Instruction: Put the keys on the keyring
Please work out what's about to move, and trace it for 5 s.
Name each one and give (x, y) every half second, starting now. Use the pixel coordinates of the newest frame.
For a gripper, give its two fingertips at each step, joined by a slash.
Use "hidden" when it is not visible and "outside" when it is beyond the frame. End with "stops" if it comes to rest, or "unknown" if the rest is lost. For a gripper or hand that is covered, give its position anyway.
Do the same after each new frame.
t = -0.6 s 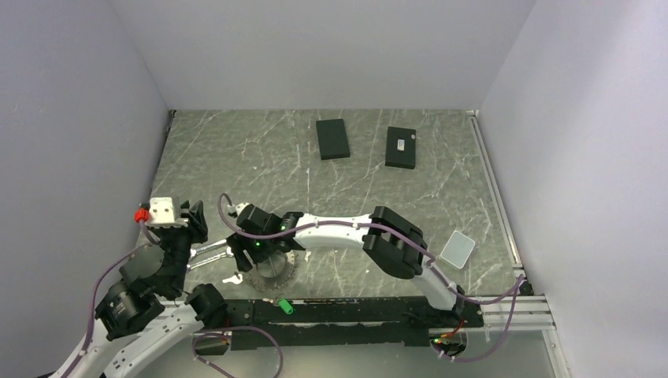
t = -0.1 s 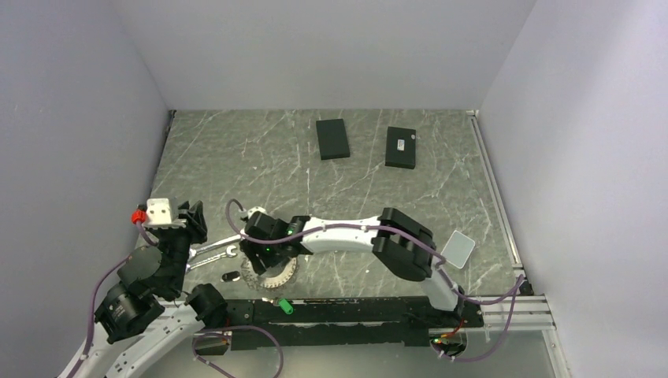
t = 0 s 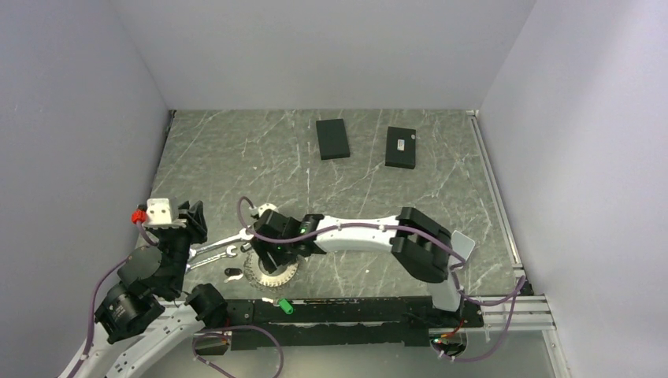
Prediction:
large metal keyring disc: (270, 268) (272, 266) (273, 264) (280, 258) (284, 235) (305, 206) (335, 200) (346, 215) stops
key with black tag: (233, 273) (234, 272) (236, 272) (241, 270) (262, 260) hidden hidden (315, 209) stops
key with black and white tag: (245, 249) (246, 248) (247, 248) (252, 244) hidden hidden hidden (331, 190) stops
robot's left gripper: (189, 201)/(200, 201) (191, 201)/(202, 200) (193, 200)/(204, 200) (193, 200)/(204, 200) (193, 200)/(204, 200) (193, 200)/(204, 200) (193, 200)/(204, 200) (196, 199)/(208, 199) (194, 199)/(214, 199) (191, 198)/(228, 201) (193, 197)/(230, 202)
robot's right gripper: (266, 266)/(284, 254) (282, 254)/(302, 239) (289, 251)/(296, 245) (296, 242)/(303, 237) (301, 214)/(308, 208) (320, 192)/(327, 187) (349, 192)/(356, 189) (365, 211)/(372, 210) (359, 193)/(387, 190) (371, 163)/(401, 160) (369, 163)/(397, 159)

